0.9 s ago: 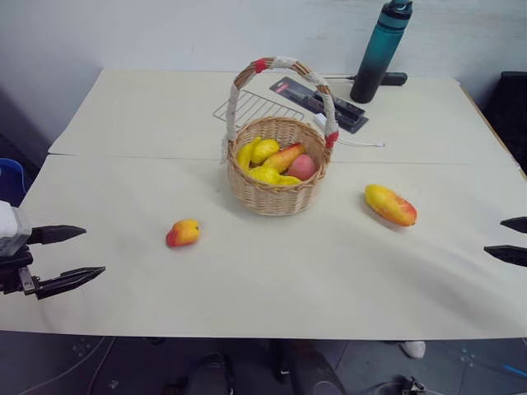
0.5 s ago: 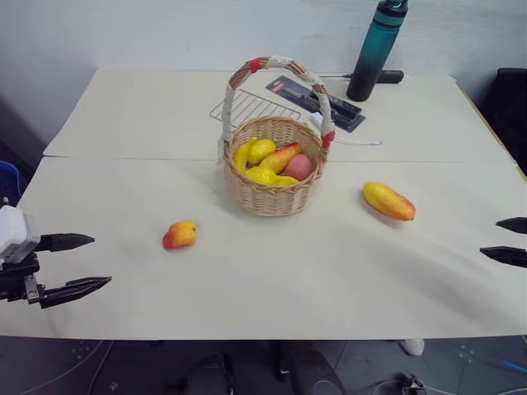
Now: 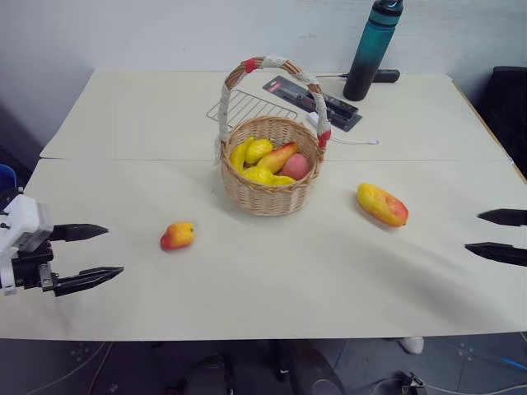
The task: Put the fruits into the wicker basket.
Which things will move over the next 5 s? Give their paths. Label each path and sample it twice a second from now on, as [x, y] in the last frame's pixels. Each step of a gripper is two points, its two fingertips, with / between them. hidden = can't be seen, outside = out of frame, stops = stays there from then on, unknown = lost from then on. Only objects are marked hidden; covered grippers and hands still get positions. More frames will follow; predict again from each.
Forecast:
small red-yellow mango: [178, 235] [183, 233] [197, 214] [232, 160] [247, 162] [261, 164] [260, 164] [257, 163] [253, 163] [249, 163] [247, 160]
large yellow-red mango: [382, 205] [388, 207] [394, 209] [400, 212] [398, 211] [395, 211] [394, 209] [390, 207] [382, 209] [296, 151] [284, 156]
wicker basket: [271, 150] [279, 150] [286, 150] [294, 151] [290, 151] [287, 151] [285, 151] [282, 150] [278, 150] [275, 148] [273, 144]
left gripper: [109, 230]/[124, 268] [162, 219]/[176, 252] [192, 204]/[203, 231] [234, 158]/[242, 179] [228, 146]/[240, 174] [222, 133]/[237, 169] [211, 153]/[218, 197] [218, 163]/[224, 210] [221, 168]/[226, 217] [217, 171]/[225, 221] [212, 161]/[224, 211]
right gripper: [477, 216]/[464, 246] [382, 207]/[386, 261] [371, 198]/[370, 251] [380, 189]/[371, 235] [398, 197]/[380, 235] [416, 206]/[390, 236] [421, 209]/[395, 234] [403, 205]/[381, 224] [382, 204]/[364, 222] [300, 153]/[276, 171] [282, 146]/[262, 164]

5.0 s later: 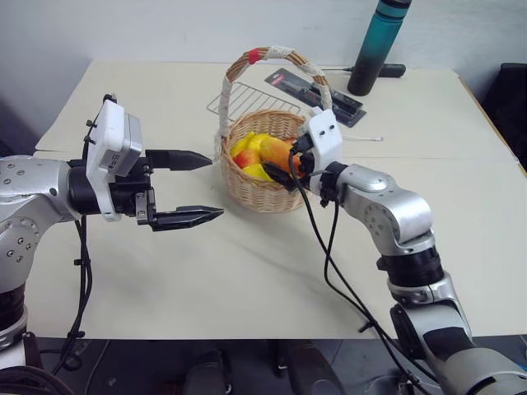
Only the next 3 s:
small red-yellow mango: [247, 160] [247, 158] [248, 157] [249, 152] [327, 134] [373, 184] [385, 193]
large yellow-red mango: [284, 156] [284, 155] [283, 154] [285, 152] [372, 128] [416, 187] [427, 197]
wicker basket: [273, 144] [273, 143] [274, 141] [277, 138] [371, 110] [417, 173] [429, 183]
left gripper: [212, 161]/[224, 211] [219, 155]/[231, 204] [226, 148]/[238, 197] [229, 145]/[242, 193] [245, 137]/[257, 185] [253, 139]/[261, 190] [248, 142]/[254, 191]
right gripper: [282, 146]/[262, 164] [295, 145]/[283, 163] [308, 145]/[304, 163] [318, 146]/[317, 165] [435, 114]/[425, 120] [476, 180]/[468, 186] [520, 192]/[485, 203]

